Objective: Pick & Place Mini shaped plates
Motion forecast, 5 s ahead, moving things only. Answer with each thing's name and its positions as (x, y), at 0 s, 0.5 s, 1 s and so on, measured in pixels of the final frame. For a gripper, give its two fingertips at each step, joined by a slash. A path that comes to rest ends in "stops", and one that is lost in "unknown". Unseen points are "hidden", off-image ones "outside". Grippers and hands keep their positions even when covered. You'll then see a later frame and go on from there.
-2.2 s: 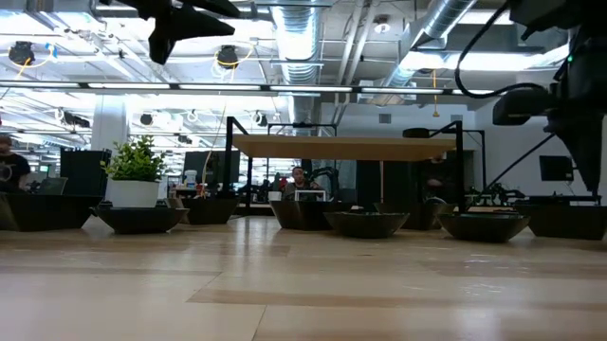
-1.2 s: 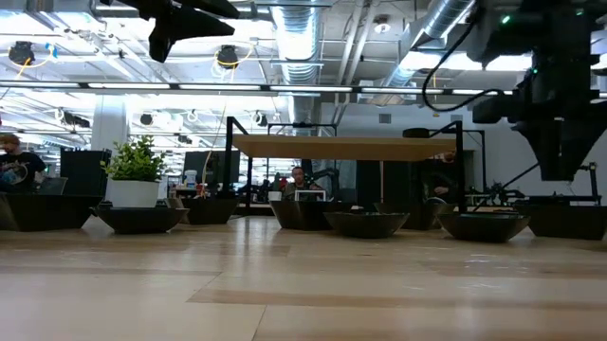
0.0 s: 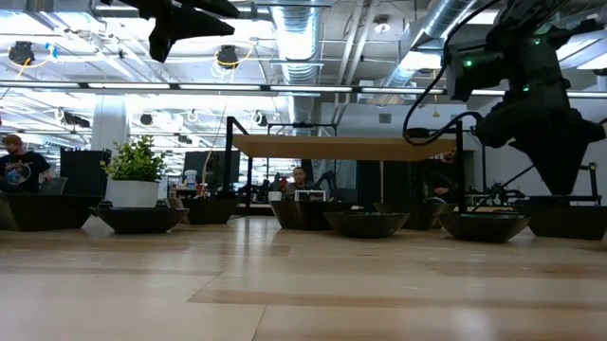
black square bowl: (564, 222) (564, 222) (564, 222) (564, 222) (564, 222) (564, 222) (555, 221) (553, 219) (539, 203) (492, 143) (388, 45)
robot's right gripper: (553, 197)/(560, 197) (555, 209)/(562, 209) (542, 195)/(550, 194) (551, 210)/(558, 208) (544, 210)/(549, 209) (556, 223)/(560, 221) (551, 214)/(552, 214) (551, 214)/(552, 214) (536, 181)/(536, 181) (515, 146)/(515, 146) (401, 39)/(401, 39)

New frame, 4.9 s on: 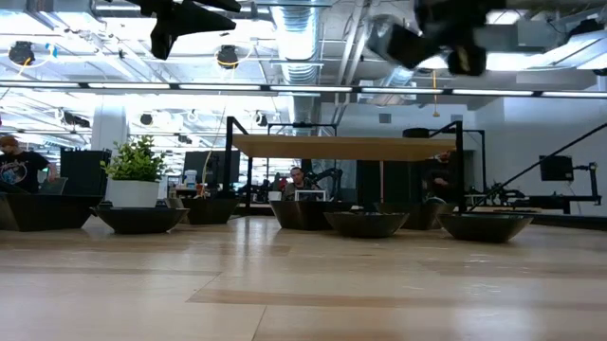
black square bowl: (396, 43) (356, 55) (348, 113) (352, 122) (351, 128) (349, 132) stops
robot's right gripper: (417, 52)/(417, 52) (369, 56)/(369, 56) (360, 111)/(361, 111) (362, 121)/(362, 121) (361, 127)/(361, 127) (358, 127)/(359, 128) (362, 110)/(364, 114) outside/(390, 0) (484, 30)/(487, 35) (461, 141)/(468, 142) (442, 179)/(450, 180)

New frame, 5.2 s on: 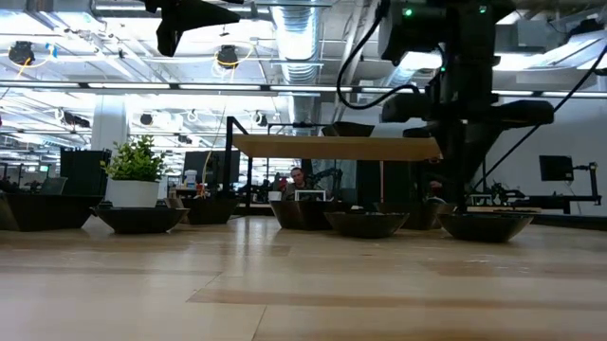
black square bowl: (414, 215) (414, 215) (414, 215) (414, 215) (414, 215) (414, 215) (414, 215) (415, 215) (415, 214) (415, 213) (420, 189)
robot's left gripper: (241, 17)/(243, 1) (235, 23)/(237, 9) (174, 8)/outside (168, 11)/outside (161, 16)/outside (160, 16)/outside (160, 16)/outside (160, 16)/outside (160, 18)/(149, 1) stops
robot's right gripper: (451, 184)/(459, 185) (424, 172)/(432, 174) (416, 164)/(425, 167) (448, 175)/(458, 177) (440, 186)/(449, 188) (437, 194)/(453, 196) (429, 201)/(446, 204) (434, 215)/(447, 217) (445, 215)/(446, 215) (445, 213)/(445, 213) (446, 182)/(446, 182)

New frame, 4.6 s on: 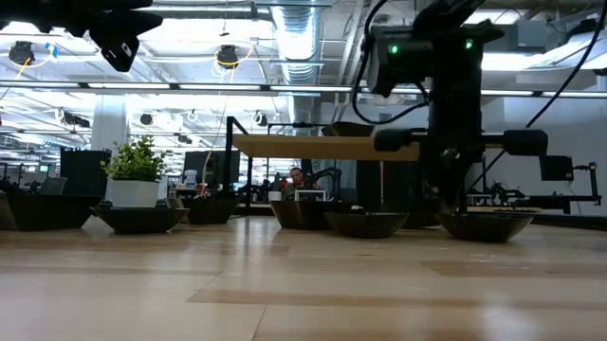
black square bowl: (415, 213) (422, 183) (413, 136) (352, 39) (328, 24) (334, 39) (340, 55) (346, 70) (347, 86) (349, 101) (350, 114)
robot's left gripper: (162, 20)/(152, 4) (162, 21)/(152, 4) (163, 21)/(153, 5) (165, 24)/(156, 8) (163, 22)/(154, 5) (164, 16)/outside (164, 14)/outside (165, 14)/outside (165, 14)/outside (166, 7)/outside (164, 5)/outside
robot's right gripper: (445, 209)/(445, 209) (447, 176)/(447, 176) (454, 129)/(454, 129) (366, 53)/(366, 53) (345, 22)/(345, 22) (366, 15)/(366, 15) (361, 29)/(361, 29) (361, 77)/(361, 77) (366, 107)/(366, 107) (363, 103)/(363, 103) (359, 111)/(359, 111)

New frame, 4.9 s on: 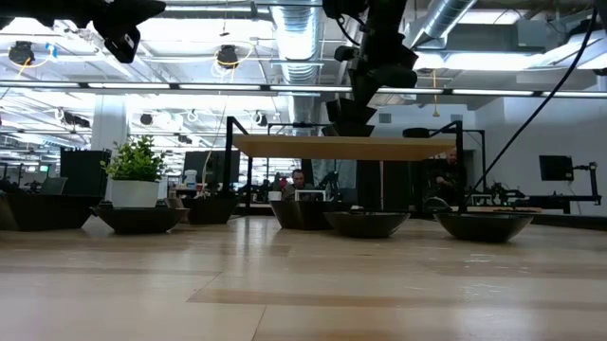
black square bowl: (350, 114) (352, 116) (351, 116) (351, 116) (341, 128) stops
robot's left gripper: (164, 5)/outside (165, 4)/outside (165, 1)/outside outside outside outside (169, 7)/outside (182, 26)/(178, 12) (187, 4)/outside (187, 2)/outside outside
robot's right gripper: (360, 111)/(360, 111) (362, 113)/(362, 113) (362, 113)/(362, 113) (362, 113)/(362, 114) (350, 120)/(353, 121) (349, 79)/(352, 81) outside outside (479, 31)/(479, 31) outside (473, 47)/(473, 47)

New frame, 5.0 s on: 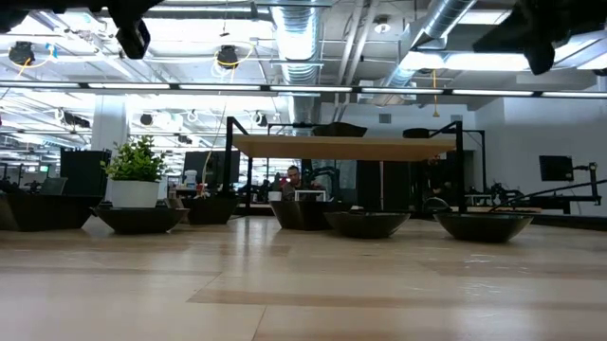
robot's left gripper: outside outside (147, 63)/(150, 45) (183, 124)/(189, 113) (191, 155)/(197, 145) (191, 165)/(200, 159) (188, 167)/(202, 155) (178, 188)/(191, 178) (176, 211)/(187, 207) (181, 209)/(189, 205) (188, 206)/(188, 205)
robot's right gripper: (473, 47)/(473, 47) (483, 67)/(483, 68) (490, 31)/(490, 33) stops

